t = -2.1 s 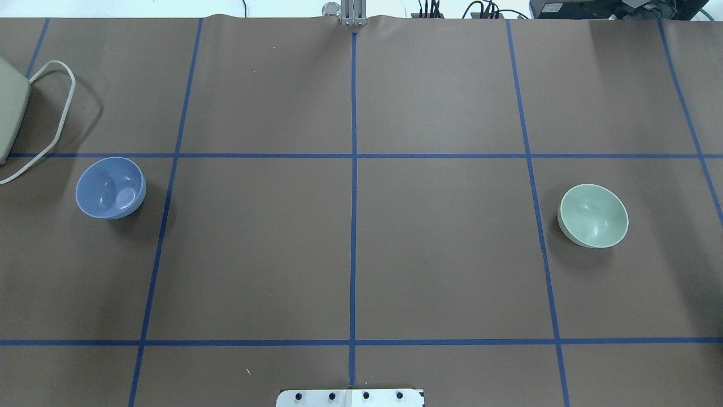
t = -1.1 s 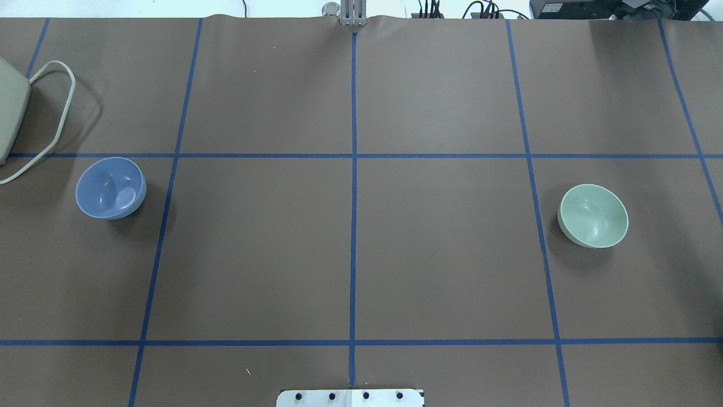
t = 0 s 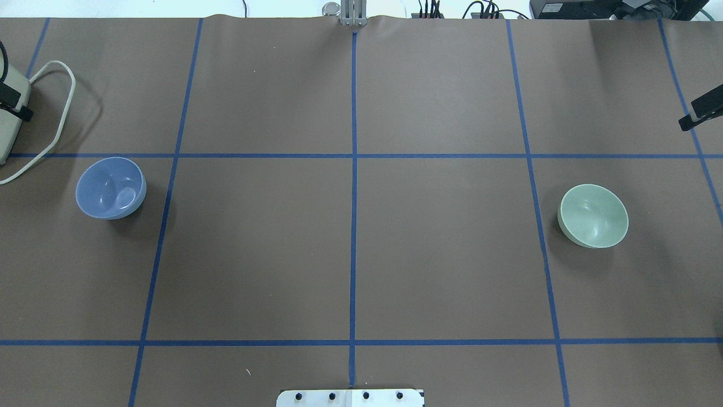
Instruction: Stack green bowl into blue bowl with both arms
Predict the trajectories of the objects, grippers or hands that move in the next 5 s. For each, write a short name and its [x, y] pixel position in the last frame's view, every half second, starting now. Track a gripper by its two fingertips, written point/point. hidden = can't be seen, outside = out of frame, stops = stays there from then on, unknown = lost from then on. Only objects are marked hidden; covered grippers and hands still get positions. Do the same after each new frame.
blue bowl: [111, 188] [111, 188] [111, 188] [111, 188] [111, 188] [111, 188] [111, 189] [115, 193] [126, 182] [157, 165] [218, 161]
robot's left gripper: outside/[27, 117] [26, 132]/[63, 133] [42, 144]/[77, 144] [49, 151]/[84, 152] [50, 165]/[84, 167] [72, 189]/[103, 190] [87, 194]/[99, 194] [92, 194]/[95, 194] [101, 189]/[103, 189] [128, 169]/[129, 169] [187, 164]/[188, 163]
robot's right gripper: [685, 126]/outside [670, 141]/[709, 138] [646, 155]/[684, 152] [632, 167]/[669, 163] [625, 180]/[661, 175] [623, 184]/[658, 178] [622, 184]/[657, 178] [620, 186]/[654, 180] [615, 189]/[648, 182] [614, 191]/[644, 185] [608, 193]/[636, 187]

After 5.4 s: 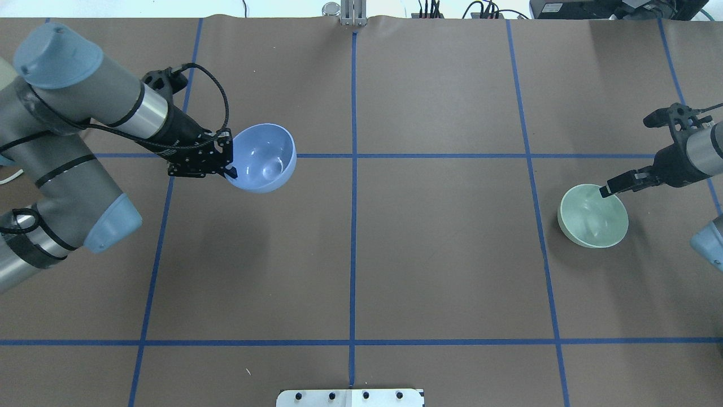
blue bowl: [261, 158] [294, 175] [327, 191] [361, 208] [357, 206] stops
robot's left gripper: [233, 176]/[235, 175] [285, 209]/[287, 208] [320, 223]/[322, 222] [329, 221]/[331, 221] [326, 218]/[328, 218] [323, 219]/[325, 218] [321, 218]/[329, 215] [307, 208]/[343, 193] [293, 175]/[332, 156] [284, 161]/[323, 140] [283, 160]/[321, 139]
robot's right gripper: [603, 193]/[632, 187] [600, 194]/[628, 189] [599, 196]/[628, 190] [599, 196]/[628, 191] [600, 197]/[629, 191] [600, 197]/[629, 192] [600, 197]/[628, 191] [599, 198]/[624, 193] [597, 203]/[617, 199] [603, 204]/[607, 203] [606, 205]/[608, 205]

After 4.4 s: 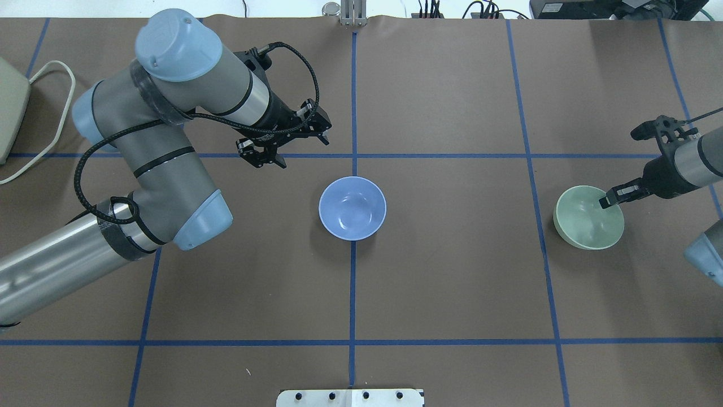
green bowl: [589, 218] [586, 212] [583, 209] [563, 194] [520, 170] [445, 168] [400, 176] [380, 184] [362, 192] [356, 202] [353, 203]
robot's left gripper: [286, 162]/[325, 142] [283, 160]/[322, 139] [279, 156]/[318, 135] [233, 143]/[274, 127] [180, 137]/[224, 129] [117, 135]/[161, 135] [65, 133]/[109, 139] [53, 133]/[97, 140] stops
robot's right gripper: [601, 204]/[609, 202] [606, 205]/[608, 205] [603, 204]/[604, 203] [583, 189]/[584, 189] [543, 167]/[545, 167] [473, 165]/[475, 165] [430, 175]/[432, 175] [399, 181]/[401, 181] [391, 190]/[393, 190] [387, 199]/[389, 199] [384, 201]/[386, 201]

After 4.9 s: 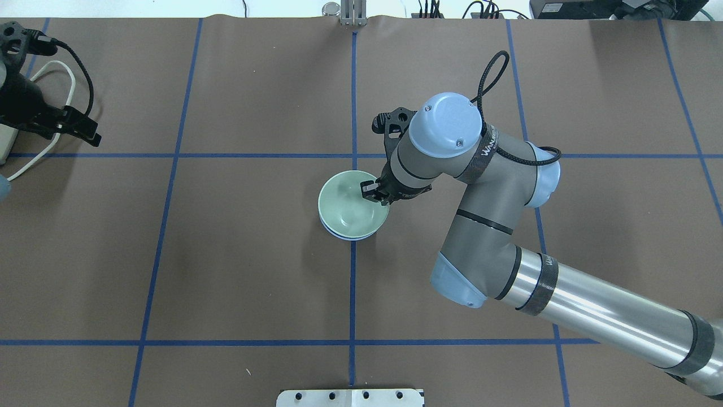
robot's right gripper: [384, 201]/[386, 201] [383, 201]/[385, 201] [381, 201]/[383, 201] [382, 202]/[384, 201] [383, 201]/[385, 201] [383, 202]/[385, 202] [382, 203]/[385, 203] [373, 204]/[396, 201] [361, 198]/[402, 193] [365, 171]/[406, 166] [389, 147]/[428, 143]

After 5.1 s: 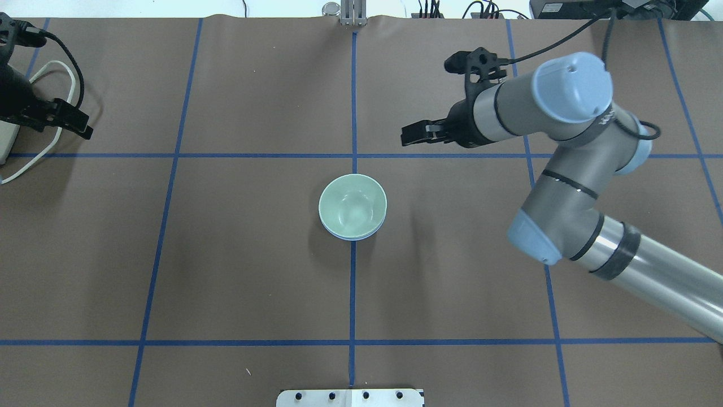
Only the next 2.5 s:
robot's left gripper: [44, 127]/[88, 135] [0, 110]/[46, 120] outside outside outside outside
robot's right gripper: [404, 141]/[443, 138] [526, 114]/[564, 115] [622, 111]/[666, 108] [704, 142]/outside outside outside

